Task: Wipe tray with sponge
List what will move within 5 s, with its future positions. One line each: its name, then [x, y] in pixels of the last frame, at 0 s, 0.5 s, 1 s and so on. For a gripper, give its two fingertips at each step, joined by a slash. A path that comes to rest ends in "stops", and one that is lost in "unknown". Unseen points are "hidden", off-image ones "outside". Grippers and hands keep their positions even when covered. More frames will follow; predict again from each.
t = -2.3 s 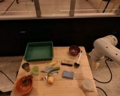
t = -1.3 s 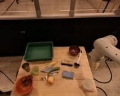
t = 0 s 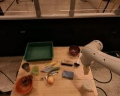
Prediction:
robot's right gripper: [85, 74]/[80, 60] [83, 76]/[77, 62] [80, 77]/[74, 64] [78, 78]/[72, 65] [75, 78]/[70, 65] [74, 79]/[69, 67] [73, 80]/[68, 68] [72, 81]/[68, 69] [72, 81]/[68, 71] [71, 81]/[68, 72] [71, 78]/[69, 74]

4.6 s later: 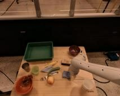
blue sponge: [68, 75] [68, 76] [67, 72] stops
robot's right gripper: [71, 81]/[68, 72] [70, 77]/[69, 73] [70, 72]/[69, 71] [69, 70]/[68, 68] [69, 75]/[66, 67] [69, 77]/[65, 66] [68, 74]/[66, 67] [68, 76]/[65, 66] [68, 77]/[65, 67] [67, 76]/[65, 68] [67, 72]/[66, 68]

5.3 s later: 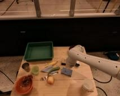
blue sponge: [67, 72] [67, 72] [67, 72] [67, 72] [67, 72] [67, 72] [67, 72] [67, 71] [67, 69] [67, 67] [66, 65]
robot's right gripper: [67, 69]/[66, 68] [67, 74]/[66, 67] [68, 75]/[66, 63] [69, 75]/[66, 63] [69, 77]/[67, 65] [69, 78]/[68, 68] [68, 74]/[68, 71] [69, 72]/[68, 72] [70, 70]/[70, 69] [69, 67]/[68, 66] [67, 68]/[67, 64]

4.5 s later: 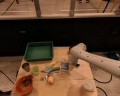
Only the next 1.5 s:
blue sponge: [67, 67] [66, 65] [64, 62] [63, 59]
robot's right gripper: [69, 67]/[68, 66] [67, 68]/[67, 64] [66, 62]/[66, 61] [64, 59]/[64, 58]

